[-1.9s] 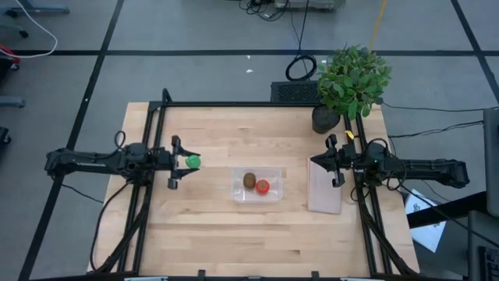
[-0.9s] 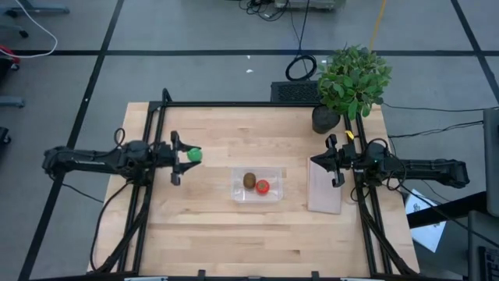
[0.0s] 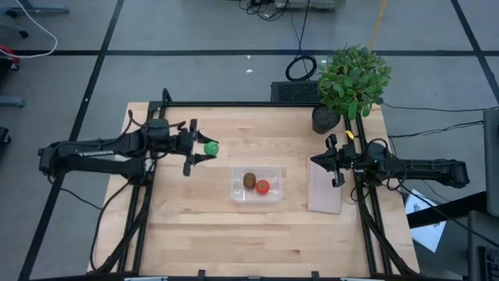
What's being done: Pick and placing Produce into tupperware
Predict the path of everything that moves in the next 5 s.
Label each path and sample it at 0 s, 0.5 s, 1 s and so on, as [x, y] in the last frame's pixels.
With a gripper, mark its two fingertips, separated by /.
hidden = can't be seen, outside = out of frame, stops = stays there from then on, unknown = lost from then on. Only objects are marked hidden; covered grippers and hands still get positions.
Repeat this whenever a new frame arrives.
green oval produce: [211, 148] [210, 140] [215, 129] [225, 129] [238, 147] [243, 166] [249, 185] [253, 188] [255, 189] [251, 190] [251, 191]
robot's left gripper: [218, 144]/[217, 156] [217, 137]/[216, 149] [218, 124]/[216, 137] [231, 119]/[229, 133] [243, 139]/[240, 150] [247, 156]/[243, 166] [249, 180]/[243, 189] [255, 187]/[249, 195] [255, 189]/[249, 196] [252, 189]/[245, 197] [251, 191]/[245, 199]

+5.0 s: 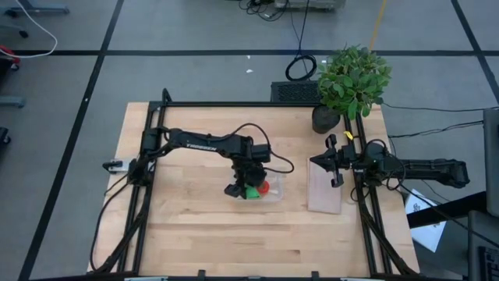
robot's left gripper: [251, 191]/[245, 199] [248, 181]/[242, 190] [247, 181]/[242, 189] [248, 184]/[241, 191] [248, 180]/[240, 186] stops

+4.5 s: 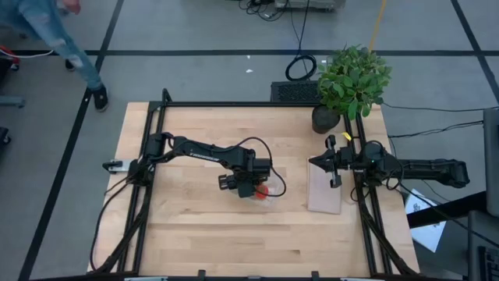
robot's left gripper: [251, 185]/[239, 187] [251, 182]/[239, 185] [249, 182]/[237, 185] [250, 182]/[237, 186] [252, 179]/[237, 184] [255, 175]/[244, 179] [249, 178]/[249, 178] [246, 165]/[246, 165] [234, 135]/[233, 135] [226, 121]/[226, 121] [222, 123]/[222, 123]

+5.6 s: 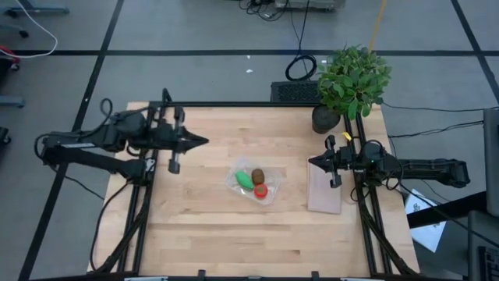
robot's left gripper: [210, 140]/[210, 140] [210, 151]/[210, 151] [194, 169]/[194, 169] [193, 163]/[193, 163] [193, 163]/[193, 163] [192, 161]/[192, 161] [191, 158]/[191, 158] [193, 151]/[193, 151] stops
robot's right gripper: [308, 161]/[308, 161] [308, 161]/[308, 161] [308, 161]/[308, 161] [308, 161]/[308, 161] [308, 161]/[308, 161] [309, 154]/[309, 154] [310, 145]/[310, 145] stops

